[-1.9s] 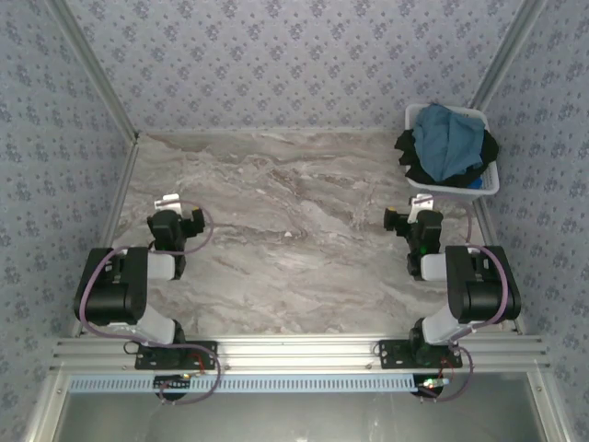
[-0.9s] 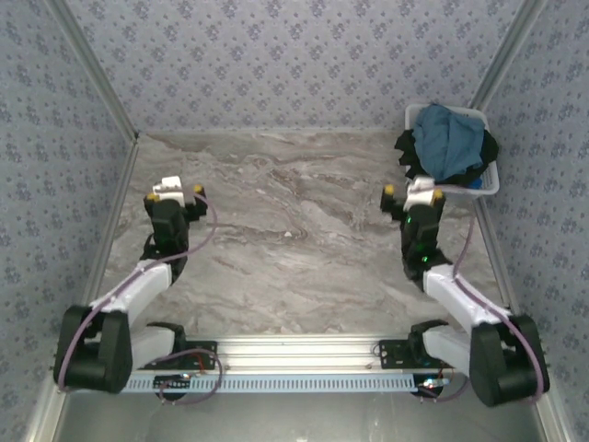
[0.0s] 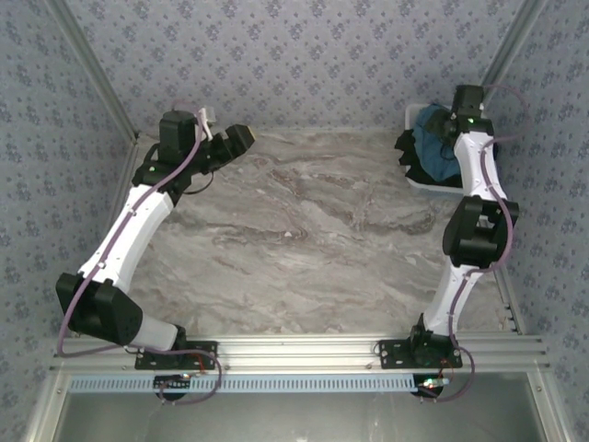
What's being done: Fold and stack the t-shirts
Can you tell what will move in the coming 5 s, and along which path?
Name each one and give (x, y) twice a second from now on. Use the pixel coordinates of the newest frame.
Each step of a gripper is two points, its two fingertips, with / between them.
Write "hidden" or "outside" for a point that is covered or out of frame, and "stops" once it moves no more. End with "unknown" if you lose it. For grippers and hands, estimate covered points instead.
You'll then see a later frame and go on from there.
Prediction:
blue t-shirt: (447, 141) (441, 127) (435, 114) (391, 124) (310, 166) (307, 188) (303, 210) (292, 222) (270, 217) (248, 212) (230, 210)
robot's left gripper: (232, 147)/(251, 134) (235, 151)/(252, 139) (236, 154)/(251, 143) (223, 158)/(240, 145) (207, 162)/(225, 148) (266, 217)/(288, 209) (272, 245)/(291, 238) (285, 206)/(285, 206) (268, 173)/(268, 173) (222, 139)/(222, 138) (205, 131)/(206, 130)
robot's right gripper: (434, 123)/(454, 137) (436, 131)/(441, 135) (447, 112)/(448, 112) (416, 38)/(416, 39) (310, 150)/(312, 151) (347, 210)/(360, 218) (343, 233)/(354, 242) (335, 237)/(343, 246) (315, 232)/(321, 247) (312, 235)/(319, 249) (281, 240)/(294, 251)

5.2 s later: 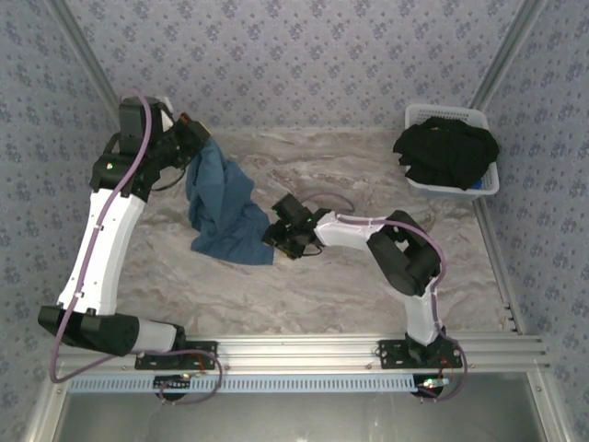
blue t-shirt: (225, 211) (224, 213) (250, 200) (264, 205) (278, 211) (283, 213) (283, 215) (283, 215) (283, 215) (287, 214) (290, 213)
robot's left gripper: (204, 131)/(204, 130) (200, 135)/(201, 134) (192, 120)/(192, 119) (171, 47)/(172, 47) (201, 218)/(202, 218) (180, 222)/(198, 211) (213, 284)/(230, 268) (230, 289)/(242, 276) (247, 283)/(258, 267) (248, 290)/(260, 274) (224, 268)/(224, 267)
robot's right gripper: (266, 242)/(279, 251) (263, 257)/(265, 257) (322, 188)/(323, 189) (386, 132)/(386, 133) (383, 221)/(383, 222) (386, 230)/(387, 230) (389, 249)/(390, 249) (390, 247)/(390, 247) (390, 246)/(391, 246) (390, 247)/(390, 247) (398, 251)/(399, 251)

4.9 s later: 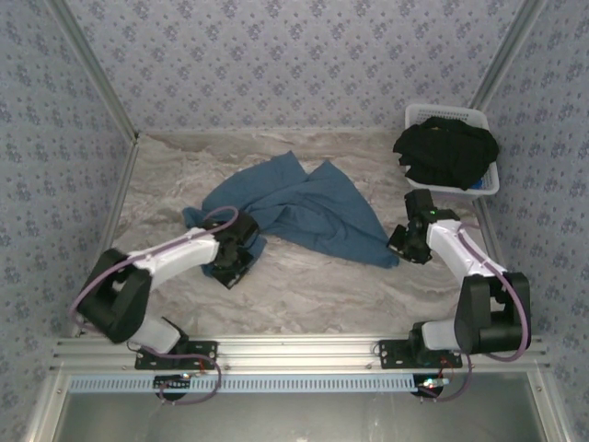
blue t-shirt: (289, 213) (289, 220) (288, 232) (293, 234) (293, 234) (293, 234) (293, 234) (293, 234) (289, 211) (283, 172) (277, 157)
robot's left gripper: (239, 276)/(240, 275) (170, 261)/(171, 260) (172, 255)/(172, 255) (188, 261)/(188, 261) (193, 250)/(193, 249) (194, 248)/(195, 247) (196, 246)/(196, 245) (197, 244)/(197, 243) (194, 215)/(194, 214) (159, 125)/(159, 124) (79, 104)/(79, 103)
robot's right gripper: (397, 253)/(397, 253) (403, 251)/(403, 251) (411, 248)/(418, 252) (339, 199)/(356, 204) (320, 184)/(336, 186) (308, 165)/(326, 165) (310, 173)/(322, 173) (319, 173)/(320, 173) (335, 130)/(335, 130) (397, 85)/(398, 86) (470, 86)/(471, 87)

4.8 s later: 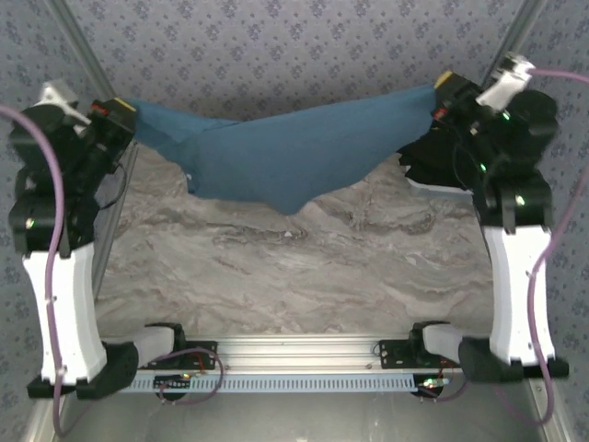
blue t-shirt: (281, 147) (271, 171) (272, 173) (277, 178) (281, 183) (288, 200) (295, 217) (296, 220) stops
robot's left gripper: (121, 105)/(121, 105) (79, 54)/(80, 53) (156, 54)/(157, 53) (107, 17)/(107, 17) (218, 268)/(218, 268) (229, 283)/(229, 282) (208, 302)/(209, 302) (208, 303)/(208, 303) (197, 295)/(203, 289) (230, 292)/(244, 291) (243, 297)/(252, 298)
robot's right gripper: (446, 74)/(446, 75) (449, 79)/(449, 80) (396, 73)/(396, 74) (437, 44)/(437, 44) (383, 215)/(383, 216) (401, 247)/(402, 247) (410, 273)/(411, 273) (414, 277)/(414, 277) (406, 285)/(411, 289) (384, 250)/(395, 257) (363, 242)/(372, 245)

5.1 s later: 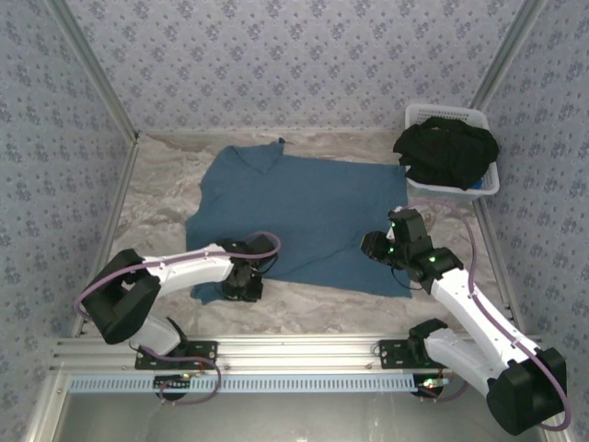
blue t-shirt: (297, 223) (294, 228) (294, 228) (281, 230) (267, 231) stops
robot's left gripper: (246, 297)/(251, 297) (269, 296)/(270, 296) (267, 266)/(281, 262) (225, 210)/(230, 205) (192, 219)/(198, 211) (226, 165)/(231, 154) (230, 168)/(234, 157) (230, 173)/(235, 162) (230, 177)/(235, 167) (234, 170)/(235, 166) (226, 149)/(227, 148)
robot's right gripper: (364, 242)/(371, 245) (371, 243)/(377, 245) (372, 250)/(382, 255) (358, 218)/(367, 223) (336, 218)/(346, 223) (332, 221)/(342, 225) stops

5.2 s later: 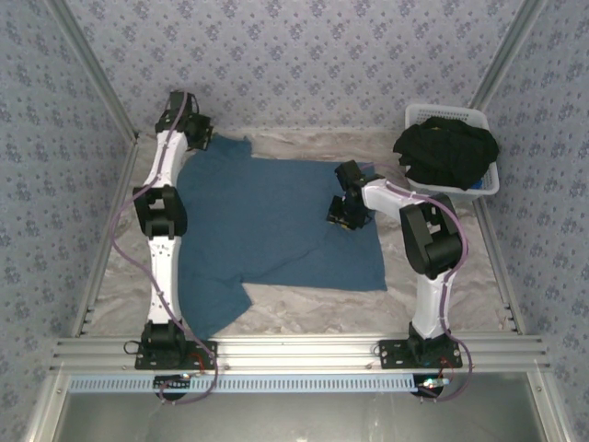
blue t-shirt: (267, 230) (266, 228) (269, 223) (273, 213) (277, 204) (277, 203) (277, 203) (277, 203) (277, 204) (277, 206) (278, 210)
robot's left gripper: (210, 131)/(210, 130) (200, 143)/(205, 128) (217, 204)/(223, 196) (227, 184)/(233, 176) (202, 211)/(215, 198) (201, 307)/(213, 292) (206, 292)/(214, 282) (208, 293)/(211, 290) (205, 286)/(205, 286) (209, 292)/(209, 292) (212, 296)/(213, 296)
robot's right gripper: (331, 221)/(341, 225) (331, 220)/(342, 224) (335, 206)/(346, 210) (346, 189)/(355, 195) (347, 181)/(360, 187) (358, 231)/(372, 238) (357, 234)/(372, 241) (360, 236)/(374, 243) (378, 248)/(391, 258) (383, 257)/(387, 260) (392, 257)/(392, 257)

